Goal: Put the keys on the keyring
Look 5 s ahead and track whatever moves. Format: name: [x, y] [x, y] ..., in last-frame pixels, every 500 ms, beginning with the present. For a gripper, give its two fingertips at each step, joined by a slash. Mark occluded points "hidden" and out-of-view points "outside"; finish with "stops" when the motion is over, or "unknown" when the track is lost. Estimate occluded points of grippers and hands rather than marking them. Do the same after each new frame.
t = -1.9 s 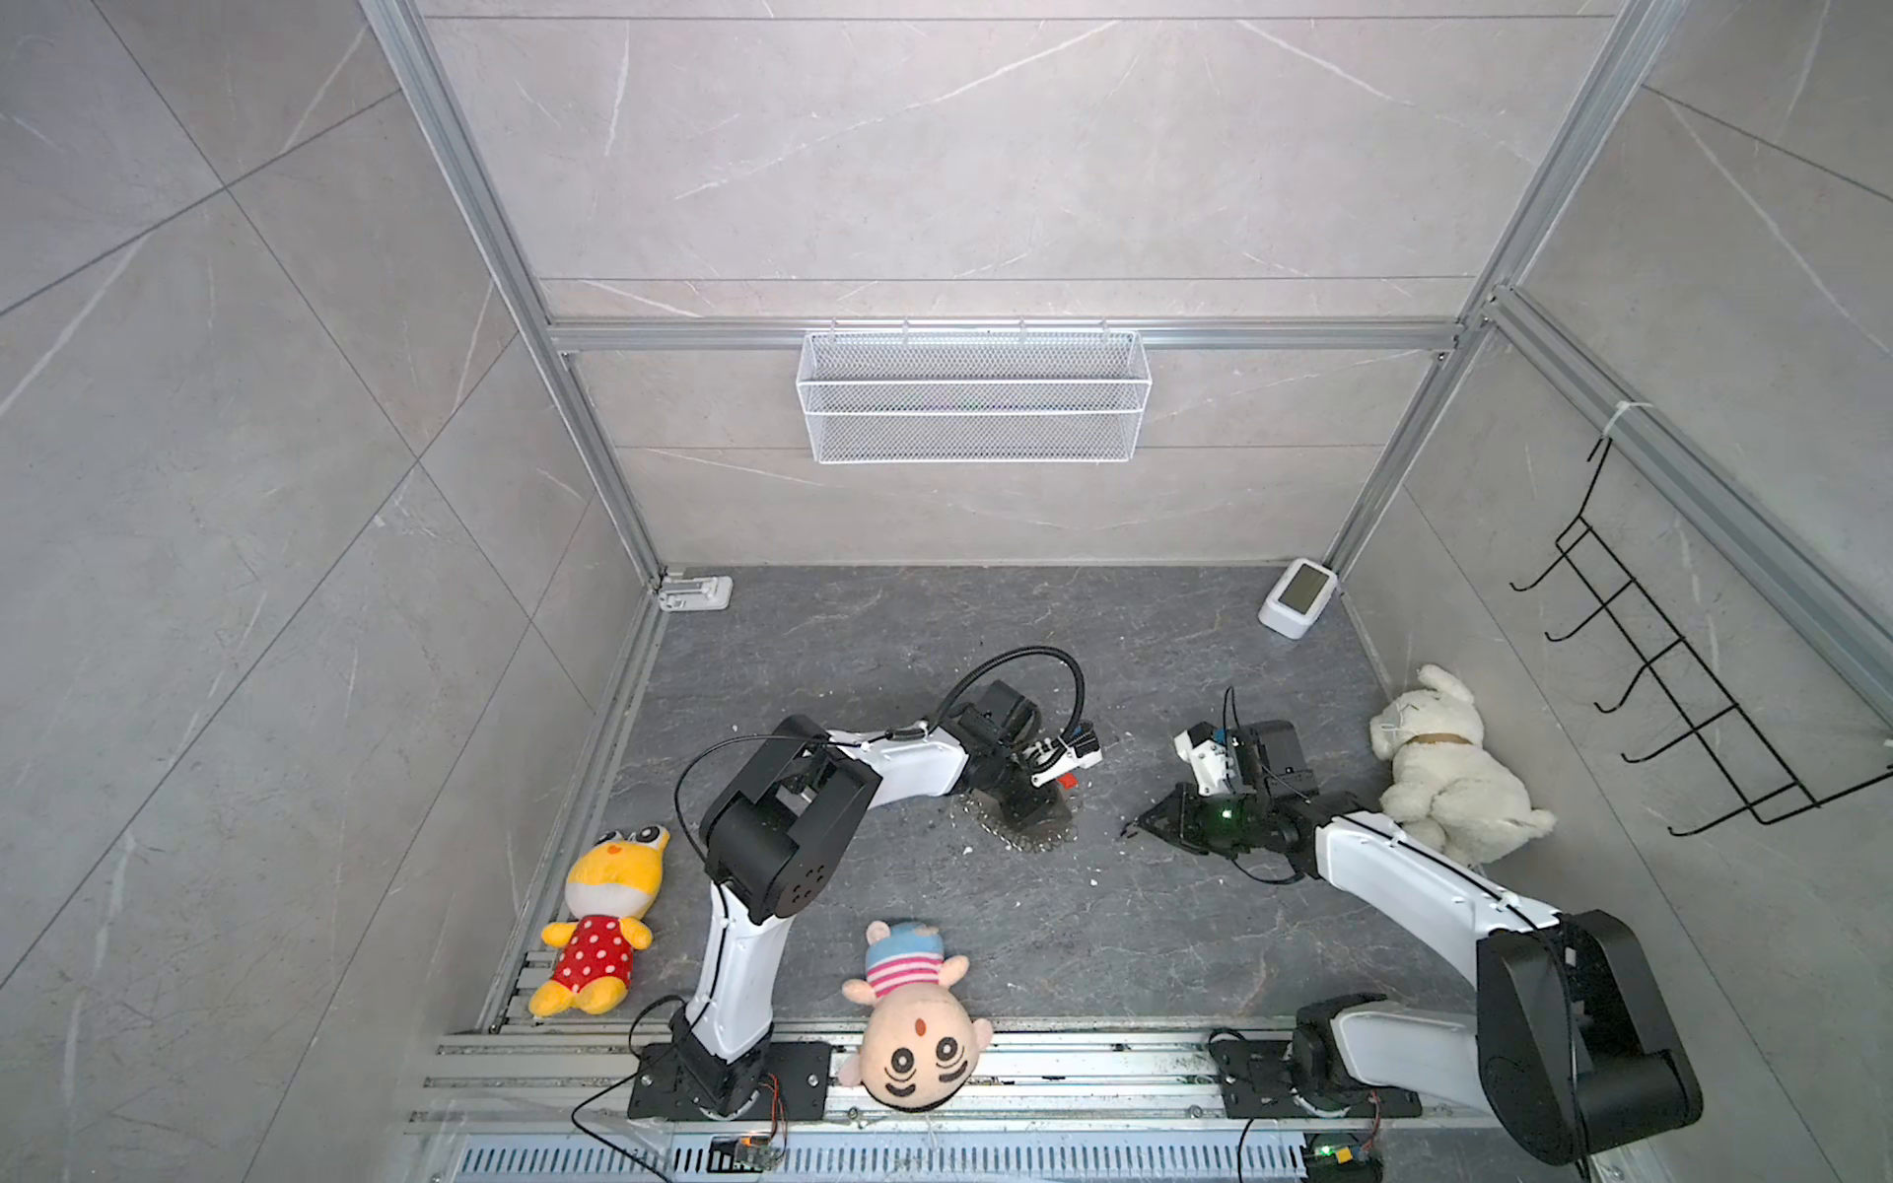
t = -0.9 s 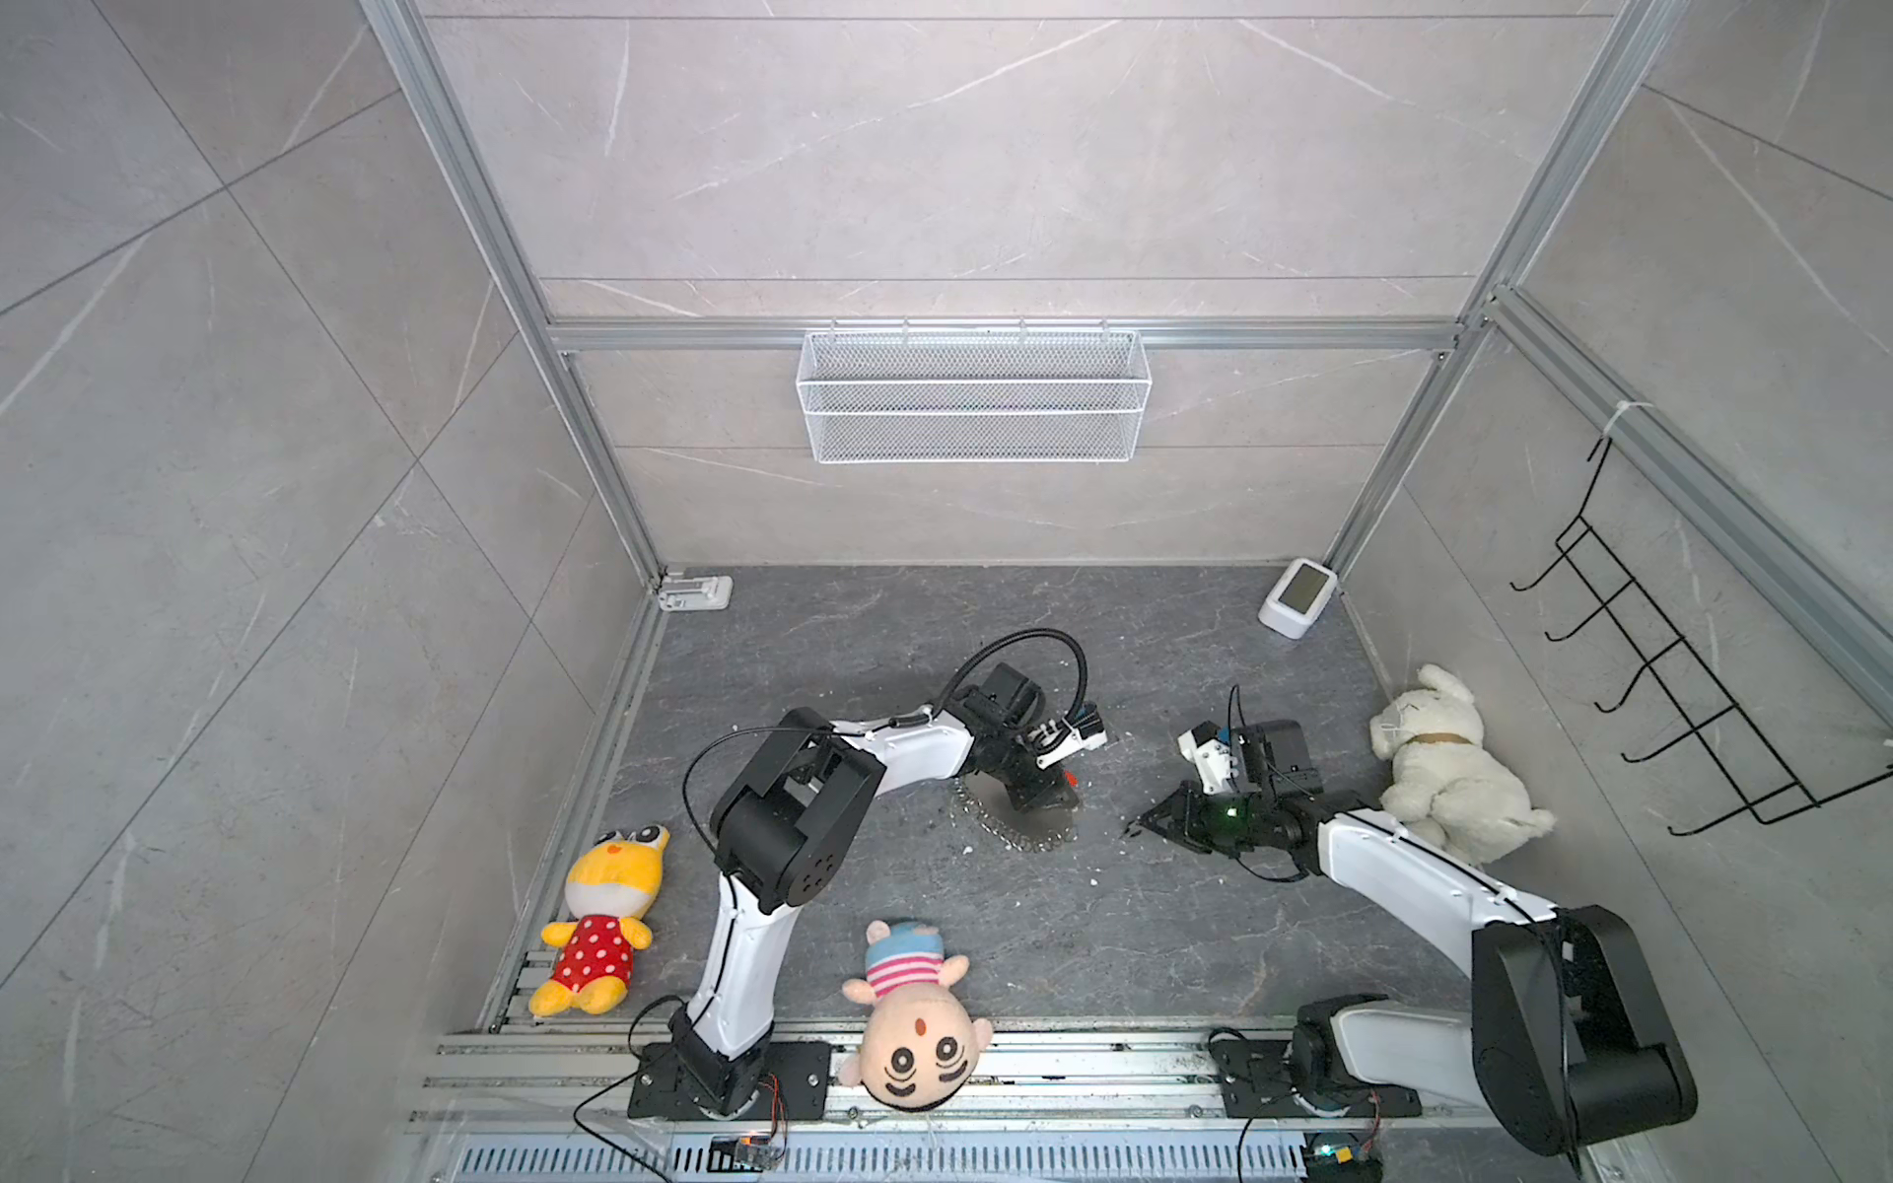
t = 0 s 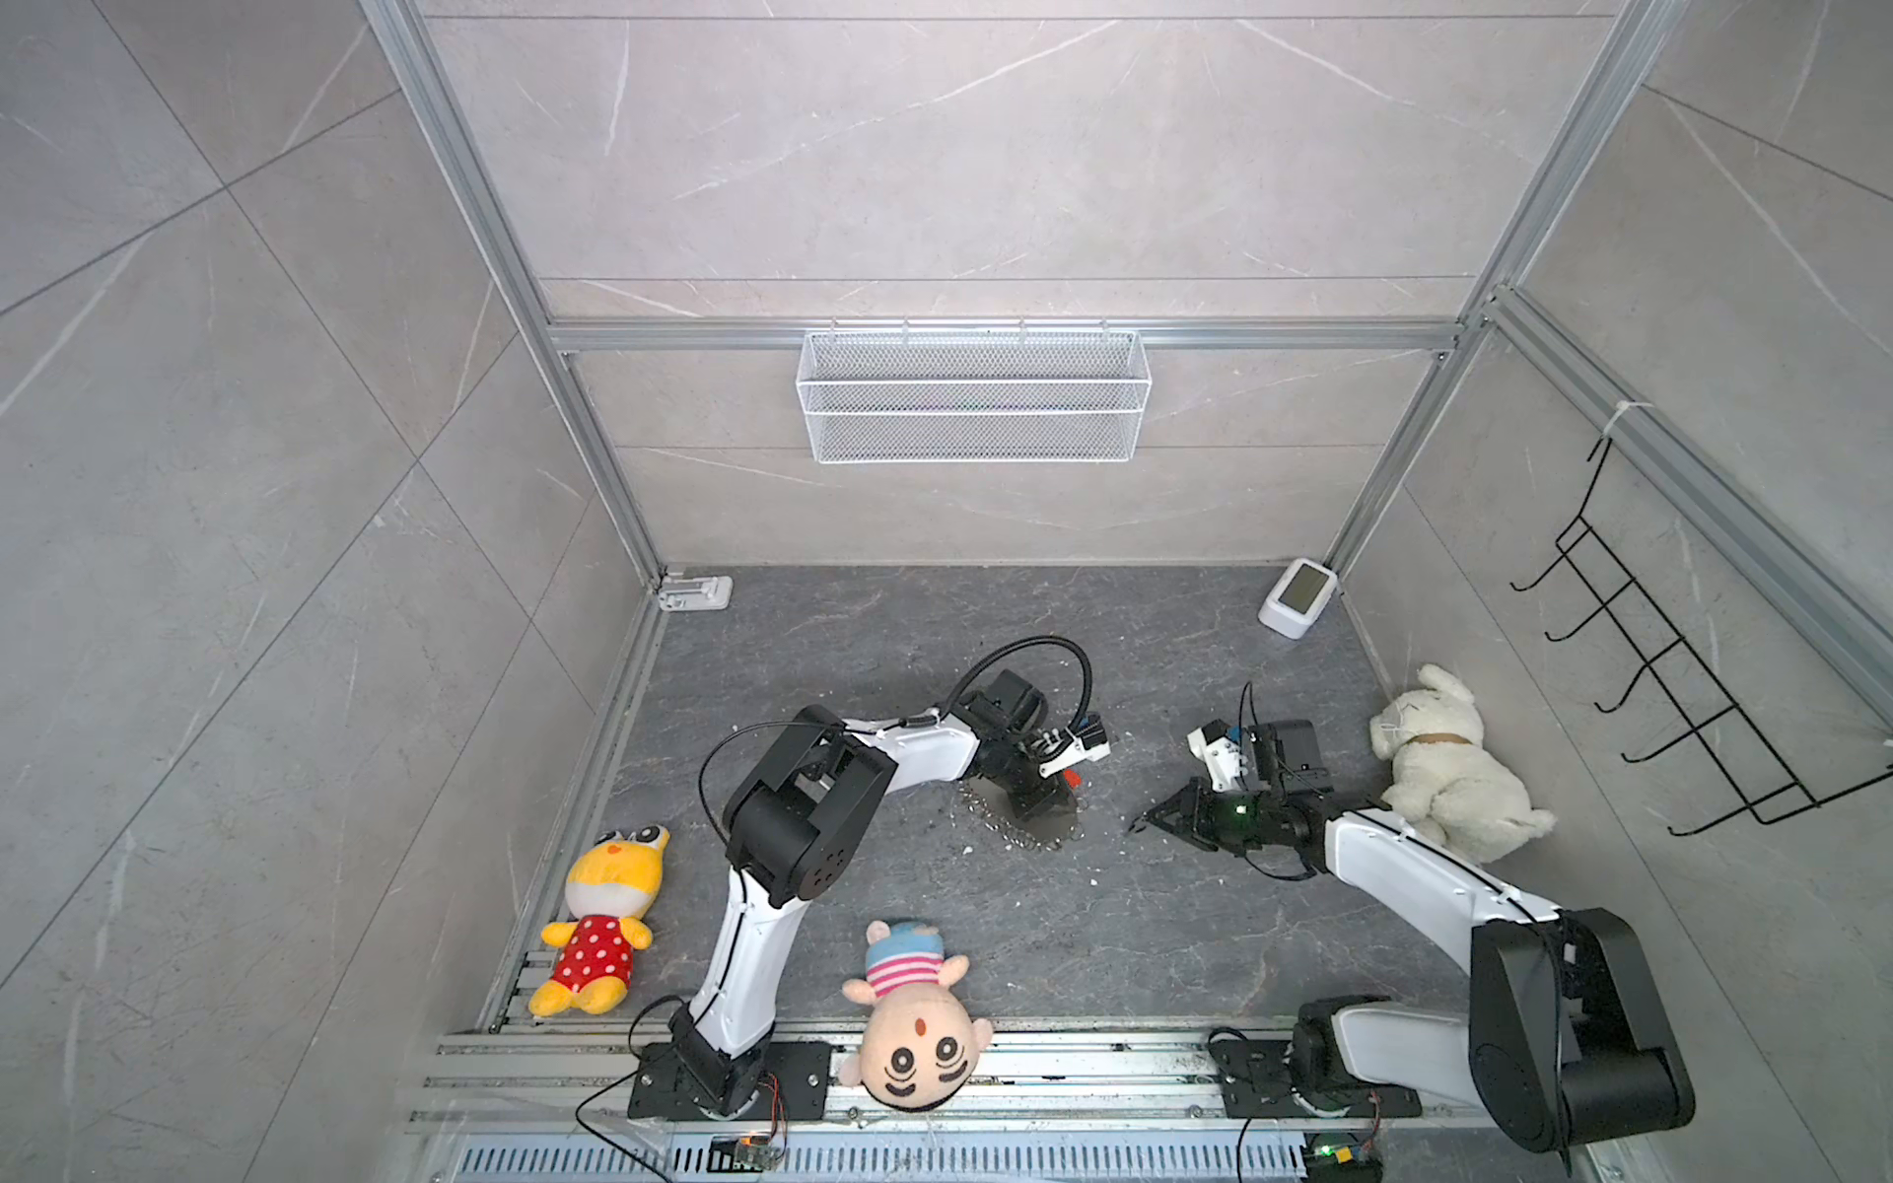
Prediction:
large metal keyring with red handle: [1026, 804] [1047, 784] [1077, 775] [1063, 775] [1060, 787] [1035, 785] [1046, 792] [1062, 795] [1068, 787] [1050, 790] [1047, 813]
key with black tag: [1139, 822] [1123, 812] [1096, 797] [1103, 799] [1135, 846] stops
left gripper: [1065, 790]/[1050, 801] [1057, 766]/[1053, 775] [1062, 753]/[1061, 762] [1053, 752]/[1053, 761] [1046, 754]/[1046, 763] [1048, 759]/[1048, 768] [1050, 765]/[1050, 774] [1060, 763]/[1060, 772] [1056, 763]/[1056, 772] [1062, 748]/[1053, 772] [1053, 736]/[1047, 757]
right gripper: [1148, 810]/[1148, 819] [1132, 800]/[1132, 809] [1099, 779]/[1099, 788] [1110, 784]/[1110, 793] [1149, 836]/[1149, 844] [1142, 830]/[1145, 841] [1110, 781]/[1111, 790] [1083, 765]/[1083, 773] [1068, 757]/[1071, 769] [1077, 754]/[1080, 766] [1065, 778]/[1068, 787]

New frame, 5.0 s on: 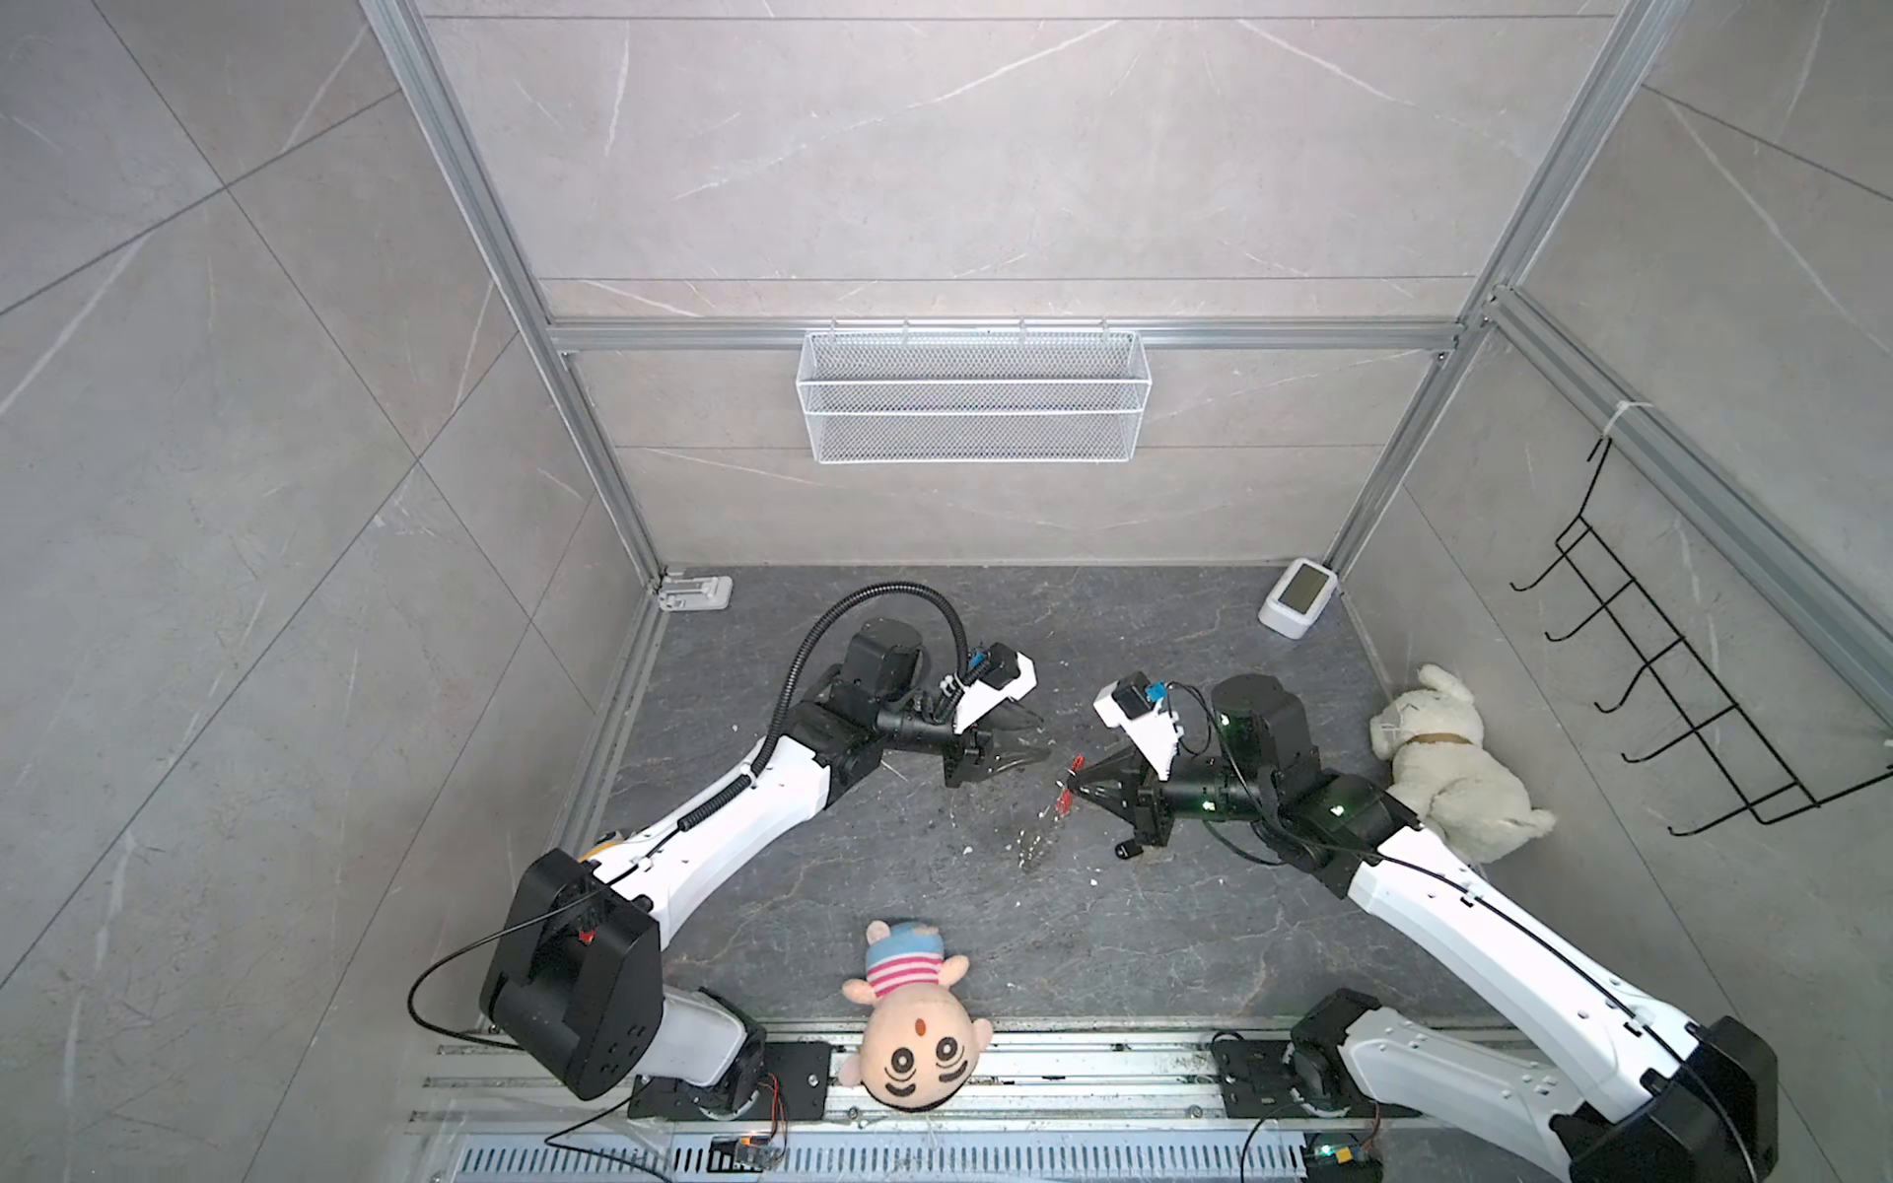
large metal keyring with red handle: [1047, 813] [1038, 804] [1037, 807] [1031, 801] [1028, 788] [1021, 785] [1011, 789] [1010, 786] [1018, 787] [1030, 795] [1033, 794]
key with black tag: [1133, 846] [1133, 846] [1133, 846] [1133, 846] [1133, 846] [1132, 846] [1127, 849] [1127, 850] [1125, 830] [1112, 773] [1080, 779]
left gripper: [1053, 736]/[1047, 757] [1060, 748]/[1049, 768] [1059, 755]/[1048, 773] [1049, 758]/[1042, 773] [1034, 758]/[1034, 767] [1025, 752]/[1025, 761] [1017, 754]/[1017, 763] [1017, 754]/[1017, 763] [1020, 757]/[1020, 766] stops
right gripper: [1065, 778]/[1068, 787] [1056, 771]/[1059, 780] [1052, 768]/[1055, 777] [1072, 770]/[1075, 779] [1139, 795]/[1142, 805] [1136, 841]/[1139, 855] [1127, 843]/[1130, 855] [1127, 844]/[1130, 856] [1128, 822]/[1131, 833] [1121, 758]/[1123, 767] [1086, 761]/[1087, 769]

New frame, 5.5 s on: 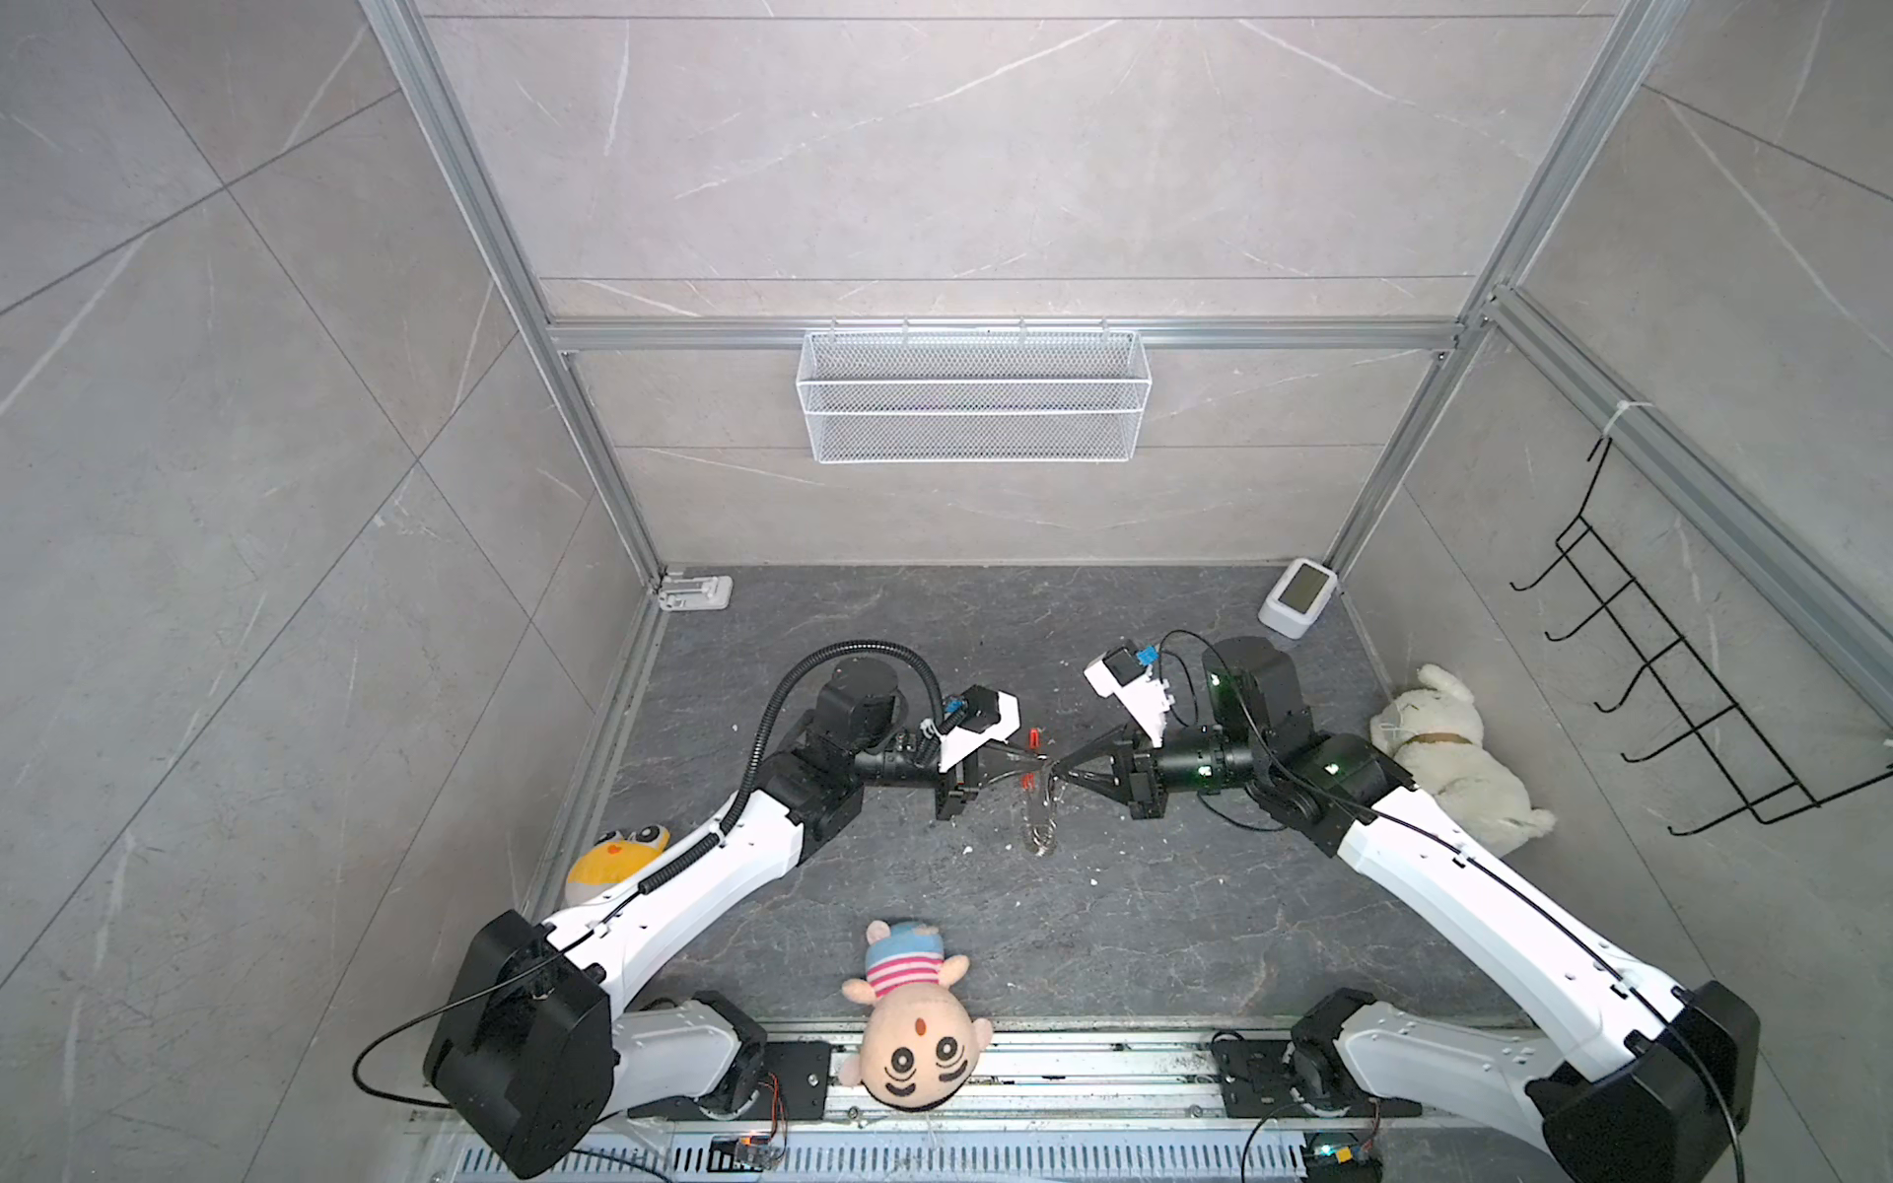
large metal keyring with red handle: [1035, 793] [1032, 790] [1038, 787] [1035, 787] [1032, 781] [1035, 763] [1021, 760] [1032, 766] [1041, 748] stops
key with black tag: [1050, 784] [1050, 784] [1050, 778] [1044, 775] [1044, 769] [1056, 763] [1053, 742] stops
left gripper: [1035, 760]/[1035, 769] [1035, 760]/[1035, 769] [1038, 760]/[1038, 769] [1038, 757]/[1038, 766] [1029, 748]/[1029, 757] [1026, 733]/[1026, 742] [1032, 725]/[1032, 733] [1038, 722]/[1038, 731] [1038, 713]/[1038, 722] [1038, 704]/[1038, 713] [1033, 697]/[1033, 717]
right gripper: [1053, 763]/[1053, 772] [1041, 754]/[1044, 763] [1047, 754]/[1047, 763] [1047, 757]/[1050, 766] [1044, 751]/[1047, 760] [1062, 745]/[1062, 754] [1065, 710]/[1065, 719] [1047, 716]/[1050, 725] stops

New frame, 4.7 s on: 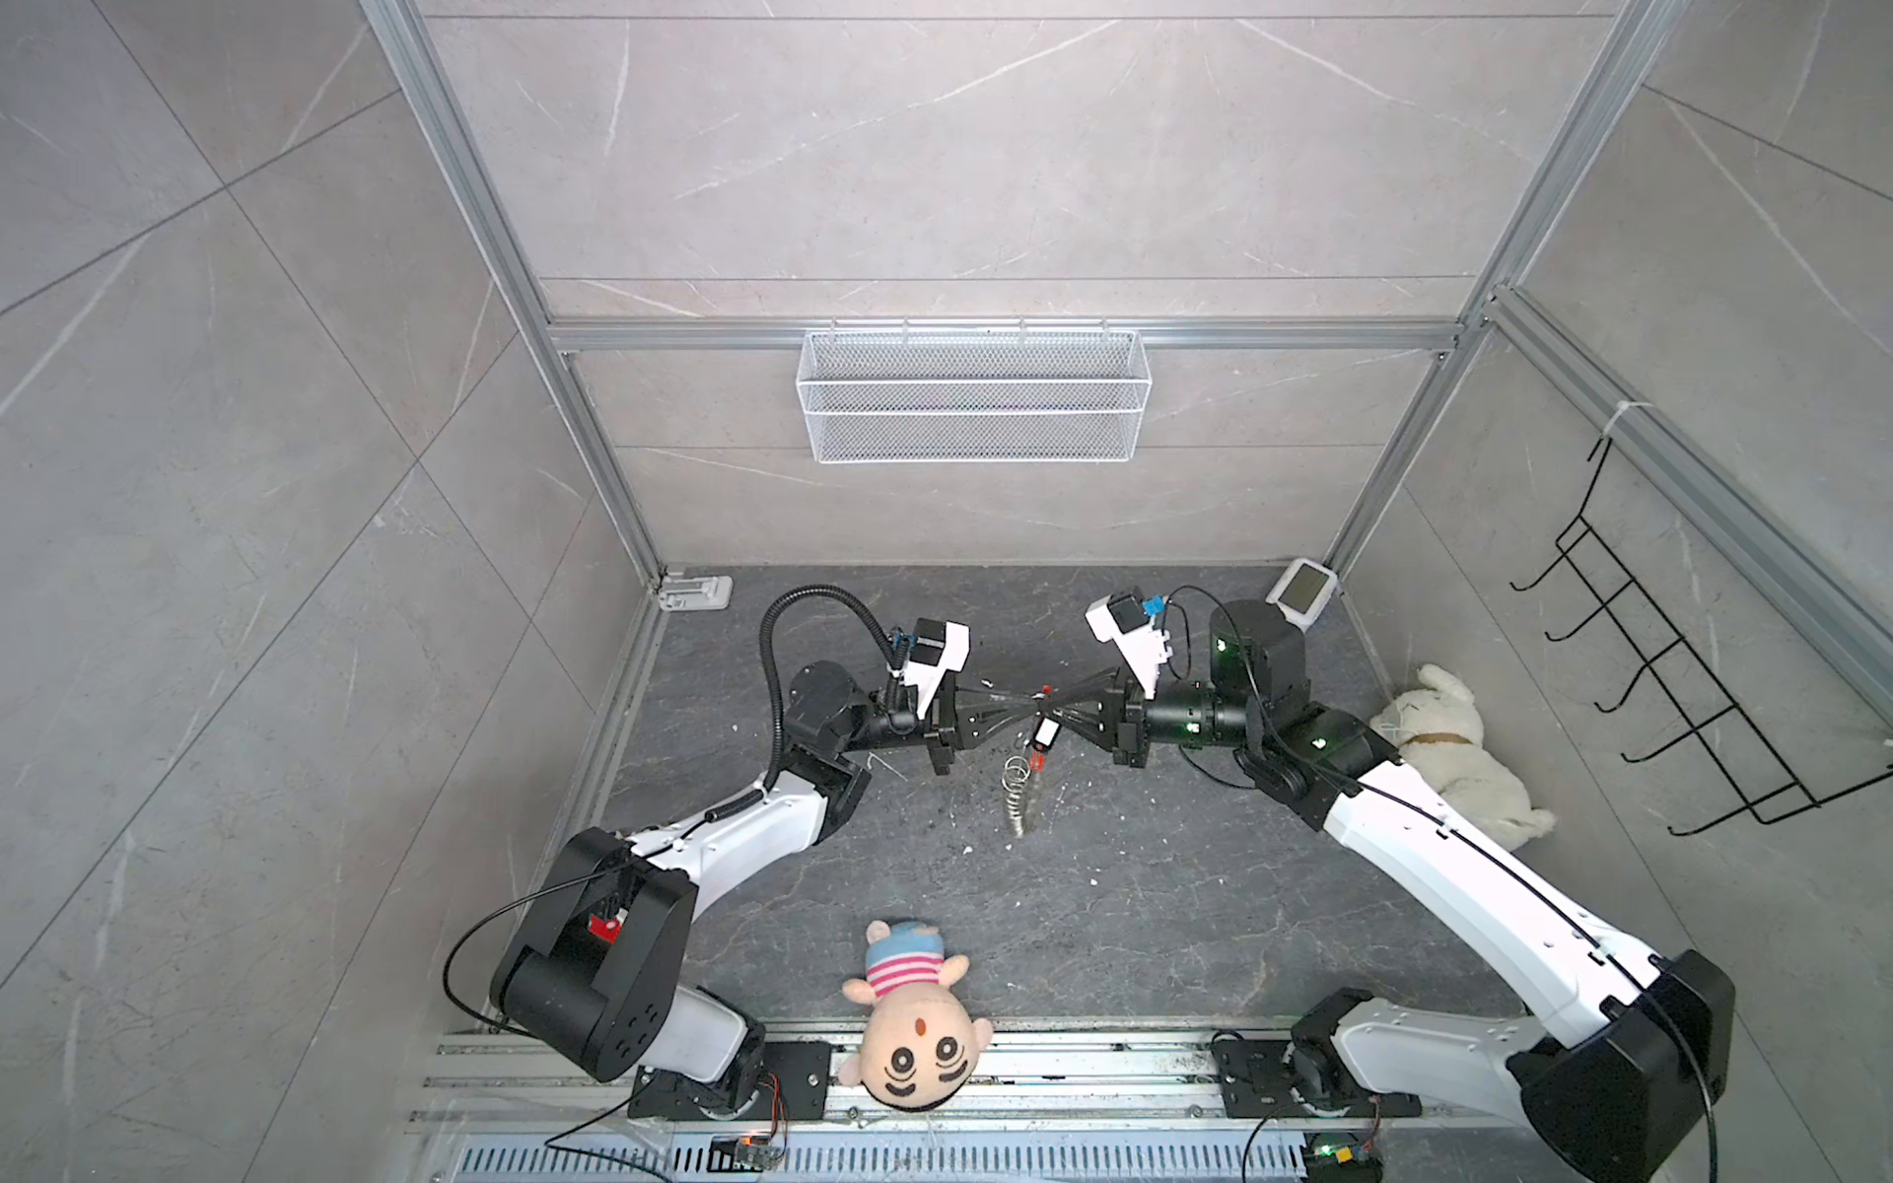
left gripper: [1038, 701]/[1038, 710] [1029, 695]/[1029, 722] [1017, 736]/[1012, 748] [997, 726]/[992, 739] [979, 708]/[975, 727] [1014, 710]/[1009, 733] [1018, 715]/[1010, 735] [1018, 721]/[1011, 738] [1013, 724]/[1008, 742] [1010, 720]/[1008, 740] [1015, 713]/[1014, 728]

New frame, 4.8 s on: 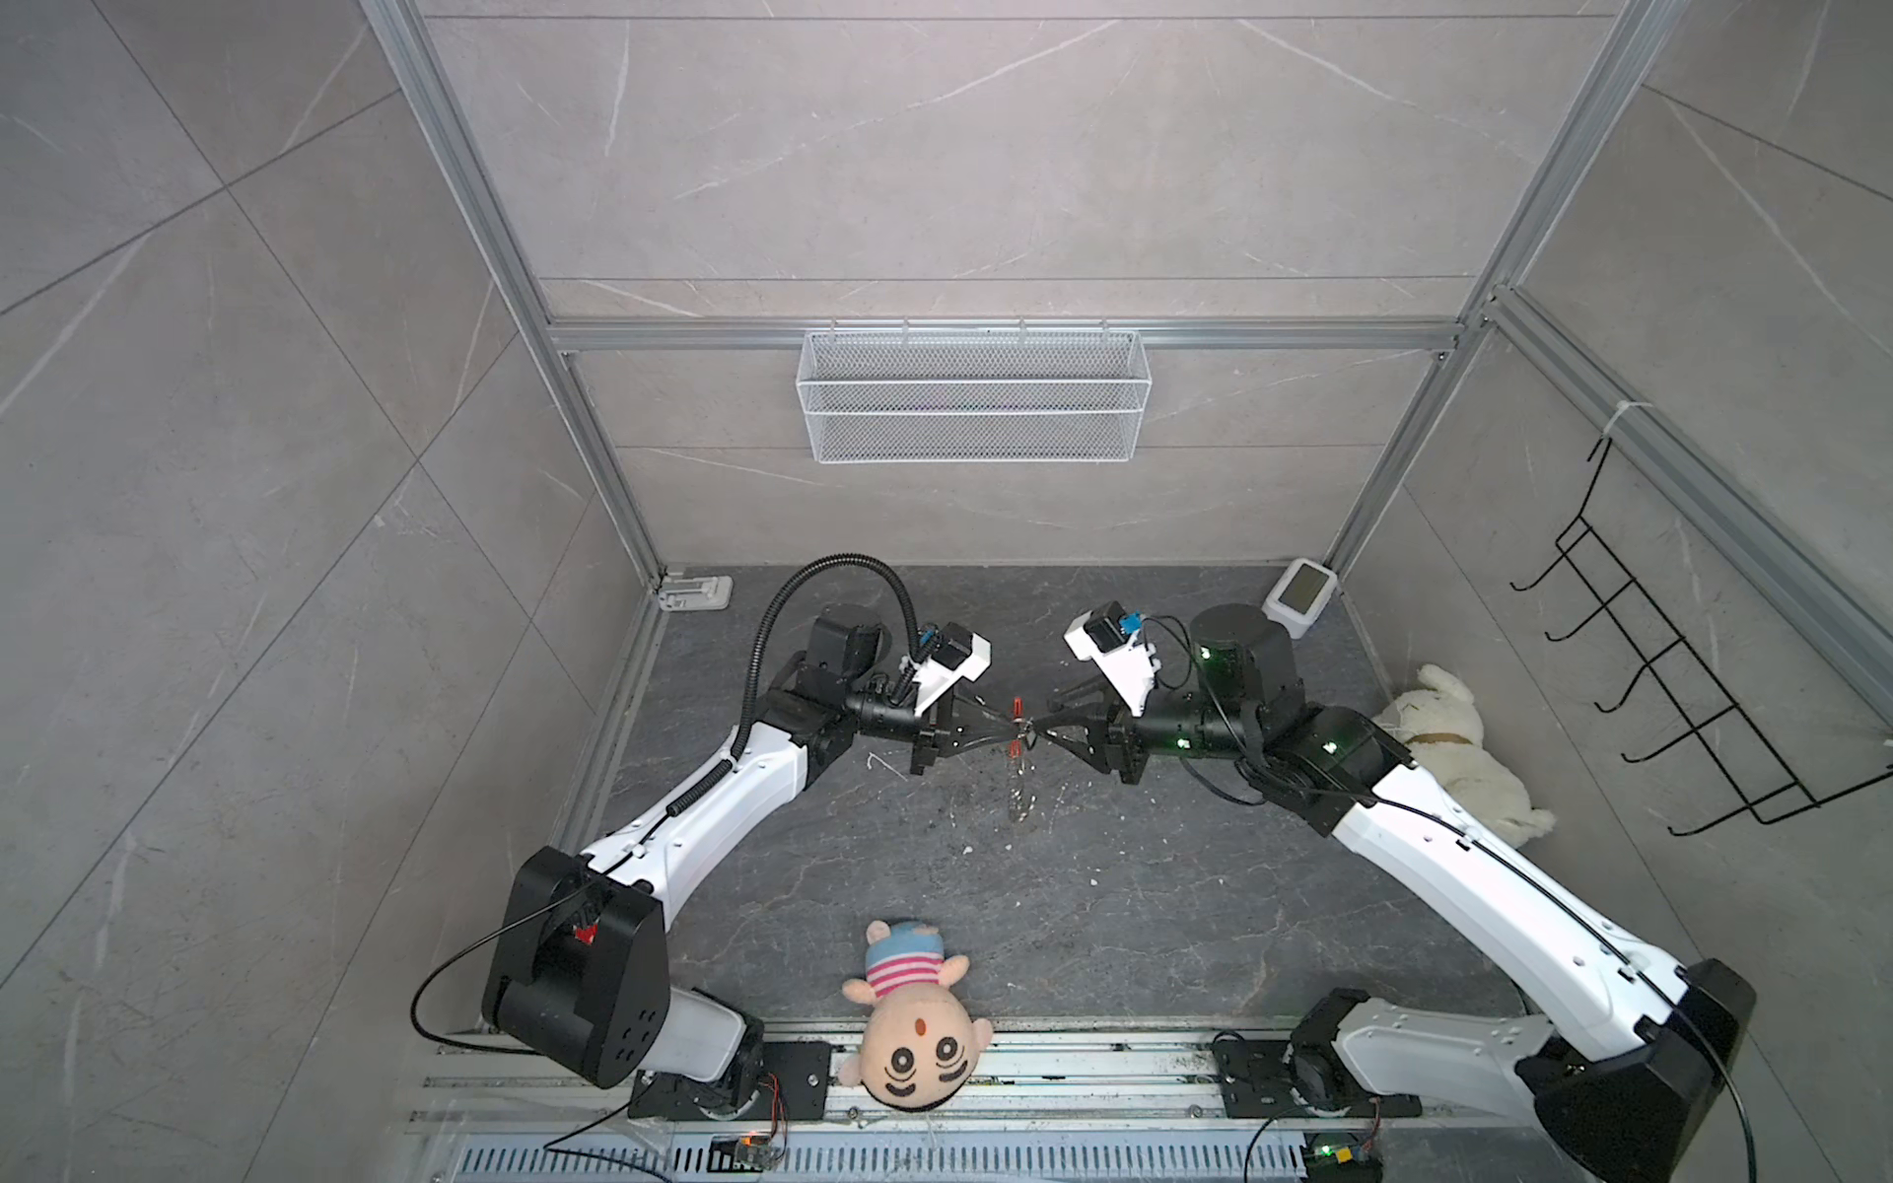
left gripper: [1012, 719]/[1012, 736] [1021, 704]/[1017, 716] [1018, 696]/[1016, 707] [1016, 688]/[1016, 697] [1018, 685]/[1018, 694] [1021, 684]/[1021, 692] [1021, 686]/[1021, 694] [1021, 684]/[1021, 693] [1021, 686]/[1021, 695] [1018, 686]/[1018, 695] [1008, 679]/[1006, 704]

